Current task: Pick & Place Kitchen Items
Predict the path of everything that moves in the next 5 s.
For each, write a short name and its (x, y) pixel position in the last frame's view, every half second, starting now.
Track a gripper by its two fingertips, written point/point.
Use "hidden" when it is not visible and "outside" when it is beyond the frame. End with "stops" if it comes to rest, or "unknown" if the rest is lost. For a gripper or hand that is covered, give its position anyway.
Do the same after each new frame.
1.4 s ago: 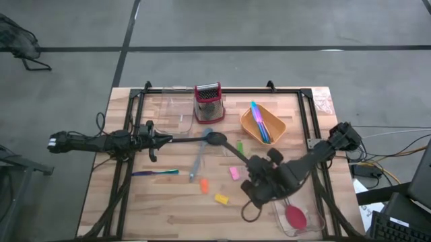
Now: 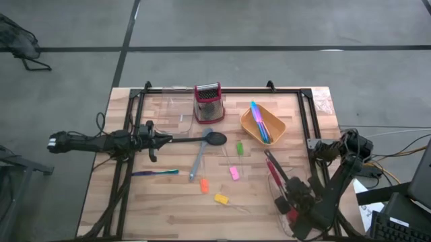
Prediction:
robot's right gripper: (289, 187)/(291, 185) (287, 188)/(294, 184) (271, 179)/(276, 173) (249, 169)/(252, 161) (230, 157)/(232, 149) (214, 146)/(215, 139) (208, 139)/(209, 130) (201, 142)/(202, 134) (203, 142)/(204, 135) (207, 143)/(207, 140) (209, 145)/(209, 143)

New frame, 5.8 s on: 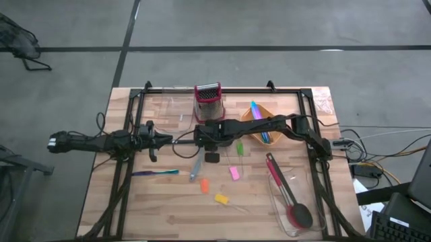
black spoon with white label: (197, 141) (199, 141) (201, 141) (202, 142) (205, 144) (216, 145) (234, 152) (257, 166) (281, 183) (288, 188) (291, 191)
robot's right gripper: (205, 146)/(205, 143) (208, 148)/(208, 140) (210, 145)/(210, 138) (211, 144)/(211, 142) (214, 147)/(214, 145) (224, 147)/(225, 145) (245, 158)/(247, 156) (266, 181)/(267, 178) (289, 194)/(291, 192) (294, 196)/(297, 194) (294, 197)/(301, 191)

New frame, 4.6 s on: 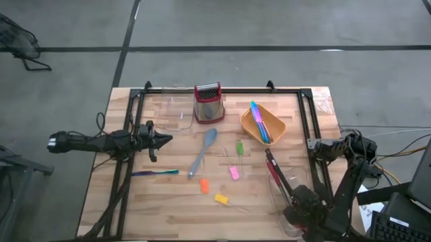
blue-grey silicone spoon: (203, 153) (203, 153) (203, 153) (203, 153) (203, 153) (203, 153) (203, 153) (203, 153) (206, 154) (211, 155) (216, 157)
robot's right gripper: (294, 197)/(297, 194) (293, 196)/(299, 190) (265, 184)/(269, 177) (232, 170)/(234, 161) (219, 160)/(218, 149) (211, 152)/(209, 142) (206, 153)/(203, 144) (205, 157)/(201, 149) (205, 155)/(203, 151) (210, 152)/(210, 151) (215, 158)/(215, 157)

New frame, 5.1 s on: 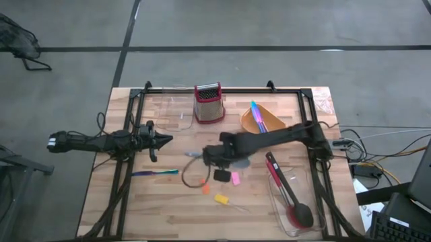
blue-grey silicone spoon: (219, 159) (241, 159) (270, 171) (285, 182) (288, 186) stops
robot's right gripper: (218, 160)/(219, 158) (241, 161)/(242, 159) (267, 171)/(268, 170) (282, 183)/(283, 182) (287, 189)/(288, 187) (286, 191)/(290, 185) (275, 181)/(279, 174) (243, 167)/(244, 163) (226, 154)/(226, 154) (221, 147)/(221, 147) (220, 143)/(220, 143)

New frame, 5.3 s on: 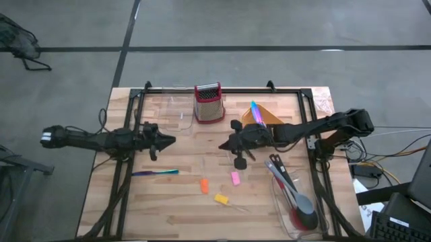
robot's left gripper: (176, 139)/(176, 141) (187, 142)/(188, 148) (196, 151)/(196, 158) (207, 159)/(206, 167) (210, 162)/(208, 169) (205, 171)/(202, 177) (207, 175)/(203, 181) (211, 179)/(207, 185) (209, 183)/(207, 186) (210, 184)/(209, 185) (210, 182)/(209, 182)
robot's right gripper: (219, 147)/(219, 147) (225, 137)/(225, 137) (253, 138)/(253, 138) (266, 142)/(266, 142) (271, 145)/(271, 145) stops

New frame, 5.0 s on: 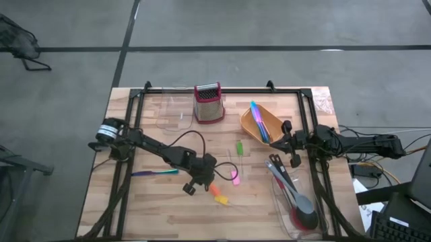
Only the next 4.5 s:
small orange spatula with clear handle: (209, 183) (210, 183) (210, 184) (210, 184) (205, 176) (196, 152) (186, 126) (174, 104) (174, 97) (174, 105)
robot's left gripper: (210, 182)/(209, 182) (214, 182)/(210, 188) (217, 182)/(212, 191) (214, 188)/(213, 190) (207, 176)/(207, 178) (202, 152)/(202, 154) (187, 118)/(188, 119) (173, 95)/(175, 96) (175, 92)/(177, 92) (177, 100)/(179, 100)

